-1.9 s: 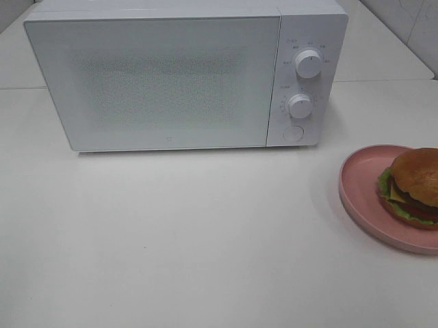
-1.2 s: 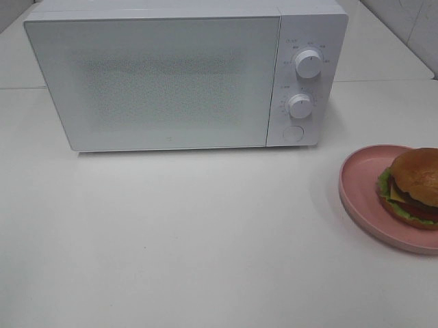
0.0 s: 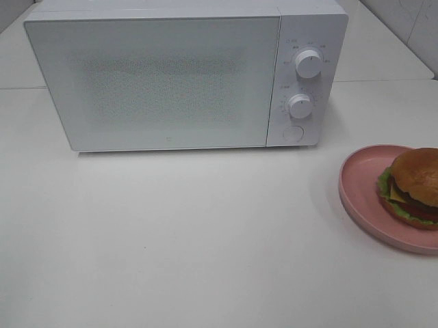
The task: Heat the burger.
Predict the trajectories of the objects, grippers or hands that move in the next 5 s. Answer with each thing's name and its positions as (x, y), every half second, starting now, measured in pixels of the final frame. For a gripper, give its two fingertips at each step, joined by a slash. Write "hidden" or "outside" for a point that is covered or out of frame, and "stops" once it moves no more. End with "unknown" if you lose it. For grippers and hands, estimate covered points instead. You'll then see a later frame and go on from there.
right gripper: outside outside outside outside outside outside (250, 110)/(251, 105) (247, 116)/(248, 114) (242, 123)/(245, 125) (253, 120)/(256, 123) (274, 129)/(277, 133)

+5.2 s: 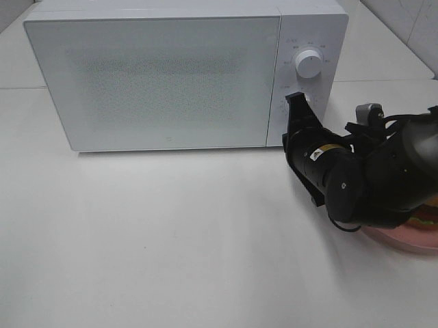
white microwave door: (161, 83) (161, 83) (161, 83) (161, 83) (157, 102) (120, 134) (101, 147) (96, 149) stops
right gripper: (285, 136)/(287, 140) (289, 143)/(291, 147) (289, 132)/(290, 136) (289, 131)/(290, 135) (287, 130)/(289, 134) (289, 130)/(291, 134) (271, 129)/(272, 130) (238, 127)/(239, 122) (234, 137)/(235, 132) (260, 134)/(264, 130) (277, 152)/(299, 143)

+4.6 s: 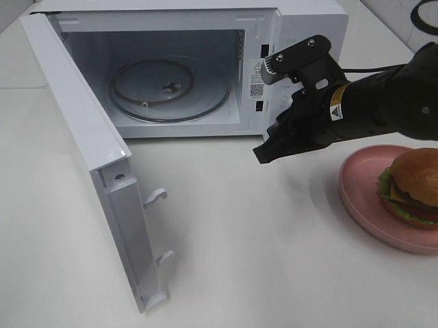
pink plate: (407, 200) (407, 200) (407, 200) (407, 200) (407, 200) (403, 199) (394, 198) (383, 198) (352, 196) (312, 193) (257, 188)
burger: (418, 189) (418, 189) (418, 189) (418, 189) (418, 189) (414, 188) (406, 186) (399, 185) (362, 180) (317, 172) (266, 161)
right gripper: (268, 134)/(273, 130) (280, 158)/(308, 148) (292, 183)/(343, 167) (306, 208)/(357, 189) (313, 228)/(360, 205) (326, 229)/(353, 213) (339, 227)/(346, 220) (336, 235)/(343, 227) (323, 239)/(327, 230) (303, 242)/(305, 232) (273, 239)/(274, 229)

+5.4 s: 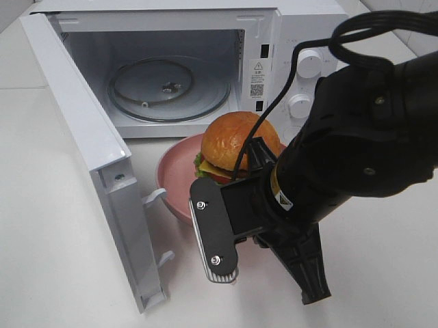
pink plate: (227, 180) (204, 163) (196, 150) (172, 133) (161, 119) (151, 100) (176, 92) (181, 92) stops
burger: (239, 154) (210, 135) (203, 127) (173, 111) (163, 98) (157, 81) (183, 73) (188, 73) stops
right gripper: (258, 231)/(259, 221) (249, 209)/(251, 199) (241, 189)/(243, 180) (216, 166)/(218, 157) (201, 148)/(203, 140) (182, 130)/(184, 122) (187, 121)/(188, 113) (183, 126)/(196, 113) (176, 133)/(203, 113) (169, 131)/(208, 108) (166, 122)/(211, 102)

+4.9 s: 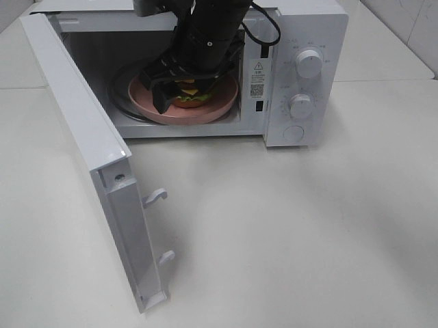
right gripper: (162, 113)/(207, 92) (180, 148)/(222, 129) (189, 135)/(235, 118) (264, 172)/(311, 143) (373, 163)/(433, 146) outside outside outside outside outside outside

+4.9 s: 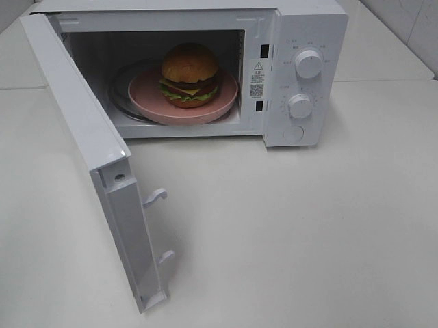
white microwave door: (94, 150) (94, 150) (94, 150) (94, 150) (102, 143) (139, 107) (162, 89) (161, 85) stops
left gripper: outside outside outside outside (38, 84)/(38, 90) (83, 79)/(84, 85) (134, 71)/(134, 77) (192, 61)/(192, 66) (234, 50)/(233, 55) (214, 60)/(214, 65) (166, 61)/(166, 65)

